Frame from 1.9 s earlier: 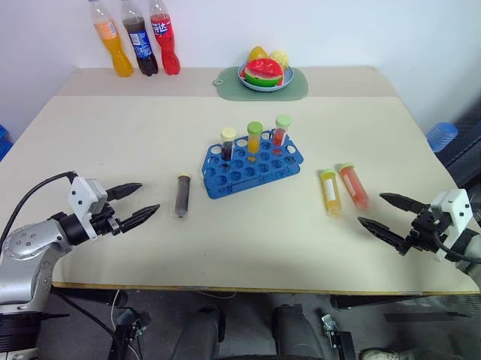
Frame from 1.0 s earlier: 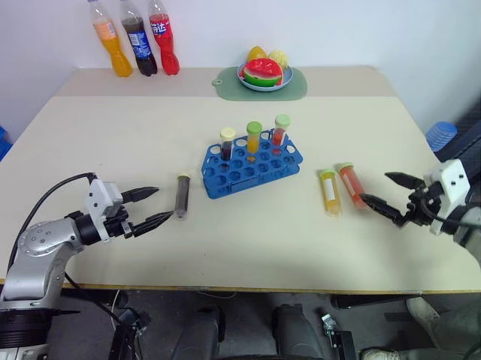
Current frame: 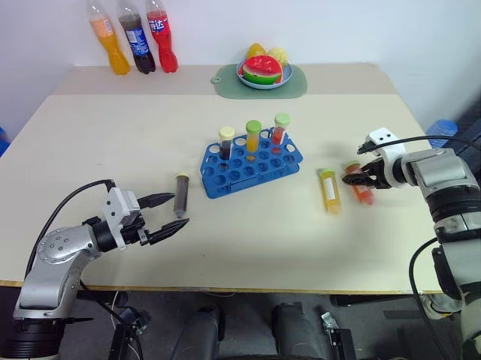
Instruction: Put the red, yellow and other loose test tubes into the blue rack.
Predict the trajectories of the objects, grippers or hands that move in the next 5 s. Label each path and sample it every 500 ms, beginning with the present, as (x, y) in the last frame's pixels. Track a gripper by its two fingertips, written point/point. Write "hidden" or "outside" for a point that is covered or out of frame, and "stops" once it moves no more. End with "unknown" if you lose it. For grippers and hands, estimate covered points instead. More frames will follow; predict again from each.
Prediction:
red test tube with green cap: (359, 183) (346, 154) (313, 133) (288, 133) (288, 139) (287, 146) (287, 149) (287, 150) (285, 150) (286, 150) (289, 151)
yellow test tube with green cap: (331, 192) (331, 192) (329, 192) (324, 190) hidden hidden (324, 190) (324, 190) (325, 189) (306, 172) (269, 148)
left gripper: (176, 195)/(189, 219) (175, 194)/(190, 218) (176, 191)/(191, 214) (177, 187)/(192, 209) (176, 188)/(192, 210) (176, 190)/(192, 211) (177, 190)/(194, 211) (184, 187)/(201, 208) (189, 193)/(205, 214) (187, 193)/(203, 215) (185, 190)/(201, 211)
right gripper: (342, 179)/(361, 169) (330, 149)/(349, 138) (301, 122)/(321, 115) (279, 118)/(298, 115) (273, 122)/(295, 116) (268, 127)/(291, 117) (283, 150)/(305, 131) (314, 171)/(336, 160) (314, 181)/(333, 174) (292, 167)/(307, 161) (256, 142)/(273, 134)

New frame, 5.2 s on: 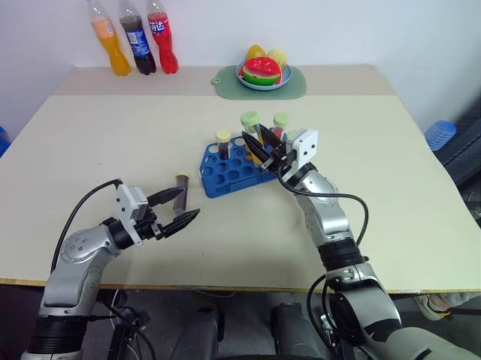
red test tube with green cap: (290, 151) (283, 150) (283, 150) (283, 150) (285, 150) (288, 152) (293, 152) (293, 153) (301, 154) stops
yellow test tube with green cap: (254, 138) (254, 142) (249, 146) (254, 152) (257, 159) (260, 160) (264, 160) (265, 160) (272, 160) stops
dark test tube with cream cap: (180, 195) (174, 196) (174, 196) (175, 196) (176, 196) (180, 195) (181, 195) (177, 192) (200, 168) (237, 153) (244, 162)
left gripper: (184, 189)/(200, 209) (181, 187)/(196, 208) (177, 187)/(194, 207) (176, 183)/(193, 202) (168, 171)/(186, 182) (177, 166)/(182, 171) (172, 178)/(185, 183) (171, 183)/(185, 186) (194, 157)/(211, 163) (232, 145)/(247, 153) (239, 154)/(255, 163)
right gripper: (242, 131)/(259, 124) (243, 135)/(260, 129) (238, 138)/(254, 132) (242, 149)/(264, 140) (257, 183)/(278, 155) (285, 206)/(299, 172) (287, 207)/(303, 174) (292, 210)/(310, 178) (299, 212)/(317, 182) (305, 216)/(326, 186) (310, 218)/(332, 188)

